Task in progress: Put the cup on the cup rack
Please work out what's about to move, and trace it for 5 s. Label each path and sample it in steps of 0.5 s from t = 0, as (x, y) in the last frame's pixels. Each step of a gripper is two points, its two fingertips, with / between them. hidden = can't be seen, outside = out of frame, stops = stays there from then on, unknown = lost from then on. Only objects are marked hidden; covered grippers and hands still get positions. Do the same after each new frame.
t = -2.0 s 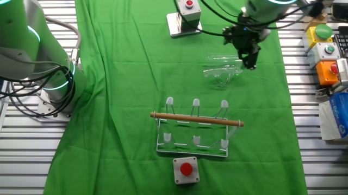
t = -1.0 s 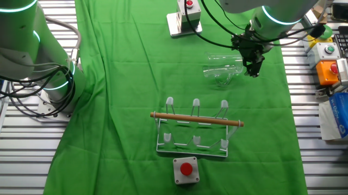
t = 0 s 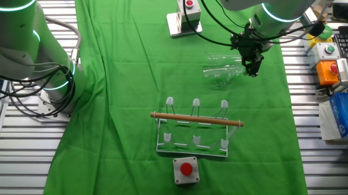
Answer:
gripper: (233, 49)/(245, 73) (233, 48)/(245, 72) (237, 47)/(248, 70) (237, 51)/(248, 74) (238, 53)/(247, 73) (238, 54)/(246, 72) (238, 55)/(246, 73) (238, 53)/(246, 77) (237, 54)/(243, 78) (236, 55)/(242, 76) (236, 57)/(241, 74)

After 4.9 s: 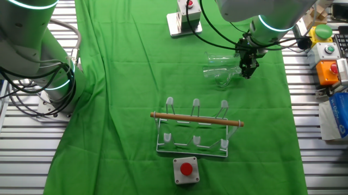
clear plastic mug: (223, 67) (223, 66) (225, 65) (237, 64) (248, 66) (255, 71) (256, 76) (254, 80) (253, 80) (252, 80) (251, 78)
gripper: (236, 56)/(241, 74) (236, 57)/(241, 74) (238, 53)/(244, 70) (245, 48)/(255, 65) (256, 43)/(271, 60) (261, 46)/(279, 60) (259, 52)/(281, 64) (256, 54)/(278, 66) (255, 55)/(277, 67) stops

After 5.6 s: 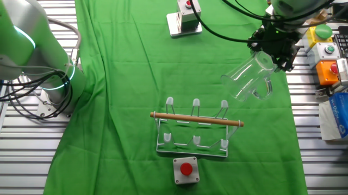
clear plastic mug: (250, 76) (249, 76) (250, 76) (255, 77) (258, 78) (256, 77) (254, 77) (254, 78) (254, 81) (253, 85) (250, 87)
gripper: (255, 55)/(275, 69) (255, 55)/(275, 69) (255, 53)/(276, 67) (257, 52)/(281, 63) (259, 50)/(283, 60) (259, 50)/(282, 63) (258, 49)/(281, 62) (257, 49)/(281, 62) (258, 54)/(281, 66) (257, 55)/(280, 68) (255, 57)/(278, 70)

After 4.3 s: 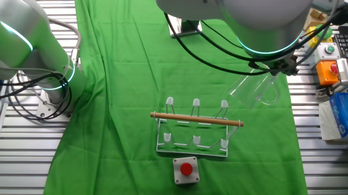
clear plastic mug: (255, 84) (251, 86) (247, 88) (246, 89) (244, 91) (243, 91) (242, 92) (241, 92) (241, 92) (239, 92) (241, 95)
gripper: (259, 56)/(282, 69) (256, 57)/(279, 69) (253, 59)/(275, 71) (251, 60)/(273, 73) (249, 63)/(271, 75) (248, 63)/(270, 76) (248, 63)/(270, 76) (247, 64)/(269, 77) stops

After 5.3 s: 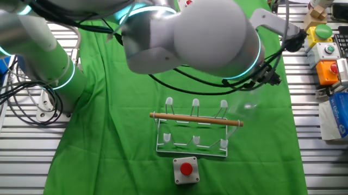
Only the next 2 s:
clear plastic mug: (245, 100) (251, 103) stops

